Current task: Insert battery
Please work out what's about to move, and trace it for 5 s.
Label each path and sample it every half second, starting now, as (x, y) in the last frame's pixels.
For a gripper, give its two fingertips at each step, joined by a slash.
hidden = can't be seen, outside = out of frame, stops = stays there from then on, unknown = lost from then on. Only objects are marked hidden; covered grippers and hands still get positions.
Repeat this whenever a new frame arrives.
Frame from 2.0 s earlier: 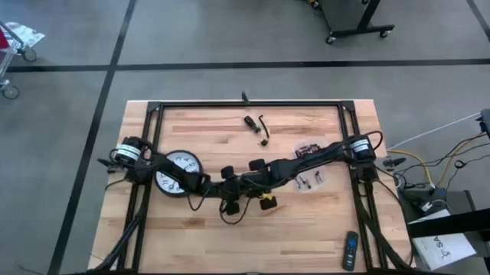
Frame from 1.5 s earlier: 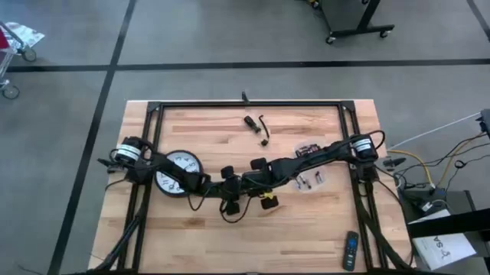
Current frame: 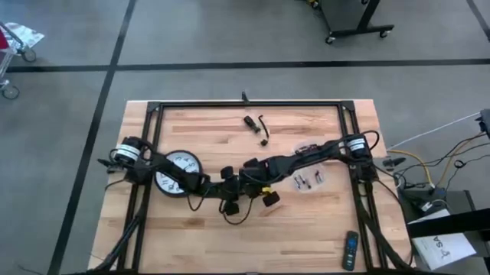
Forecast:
right gripper: (248, 186)/(250, 189) (249, 189)/(250, 192) (249, 191)/(251, 194) (259, 190)/(260, 193) (248, 191)/(249, 194) (244, 191)/(245, 195) stops

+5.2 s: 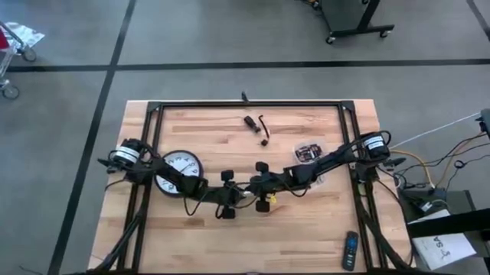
right gripper: (244, 189)/(245, 192) (244, 189)/(245, 192) (244, 189)/(245, 192) (246, 190)/(247, 192) (249, 191)/(250, 193) (251, 191)/(252, 193) (251, 191)/(252, 193) (251, 191)/(252, 193) (254, 190)/(254, 193) (255, 188)/(256, 194) (255, 186)/(256, 195)

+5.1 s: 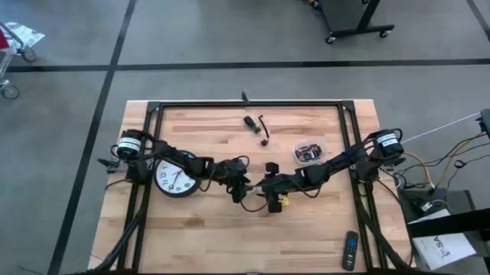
right gripper: (255, 185)/(256, 195) (262, 181)/(263, 191) (260, 182)/(261, 192) (257, 183)/(259, 192) (264, 182)/(266, 191) (273, 180)/(275, 189) (285, 178)/(286, 187) (283, 180)/(284, 189) (262, 184)/(263, 195) stops

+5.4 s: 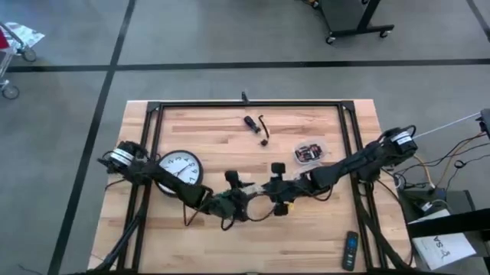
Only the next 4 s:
right gripper: (261, 186)/(263, 193) (261, 185)/(262, 192) (260, 185)/(262, 192) (261, 185)/(262, 191) (262, 185)/(263, 192) (274, 180)/(274, 189) (297, 169)/(295, 176) (305, 165)/(302, 172) (300, 167)/(297, 174)

